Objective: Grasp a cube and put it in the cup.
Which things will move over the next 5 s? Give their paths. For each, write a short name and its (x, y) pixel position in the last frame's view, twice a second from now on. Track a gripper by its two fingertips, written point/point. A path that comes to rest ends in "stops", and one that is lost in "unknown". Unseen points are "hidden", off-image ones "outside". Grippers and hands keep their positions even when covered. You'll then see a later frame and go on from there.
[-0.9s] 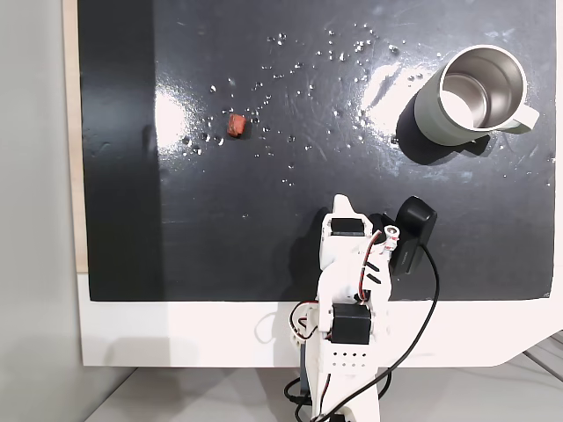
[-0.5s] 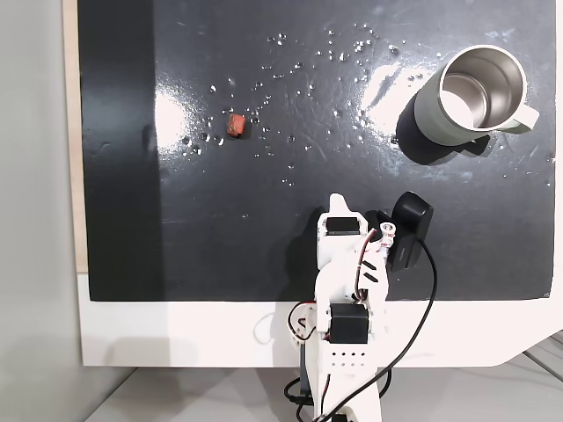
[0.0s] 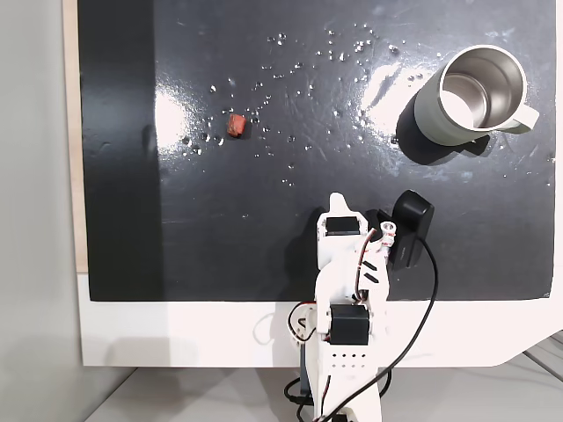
gripper: (340, 197)/(340, 197) (328, 168)/(328, 168) (322, 127)/(322, 127) (301, 107)/(301, 107) (268, 103)/(268, 103) (246, 109)/(246, 109) (237, 114)/(237, 103) (240, 125)/(244, 81) (231, 134)/(232, 90) (238, 136)/(241, 93) (242, 141)/(245, 101)

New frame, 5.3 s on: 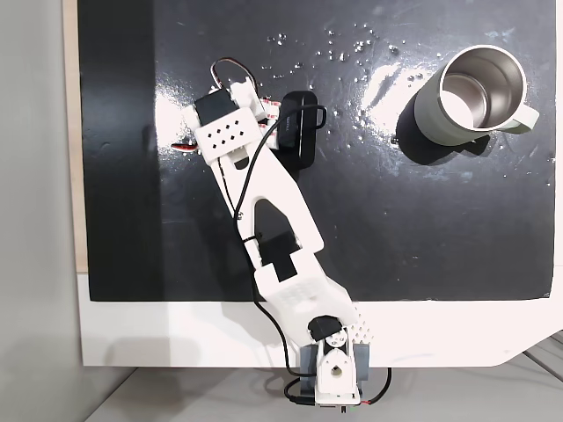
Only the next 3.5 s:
small red cube: hidden hidden hidden hidden hidden (384, 71) (478, 91) (491, 98)
gripper: (241, 137)/(243, 104) (241, 137)/(242, 127) (239, 133)/(239, 124) (243, 93)/(244, 83) (282, 87)/(285, 77) (403, 82)/(411, 72) (488, 105)/(498, 97) (491, 113)/(505, 102)

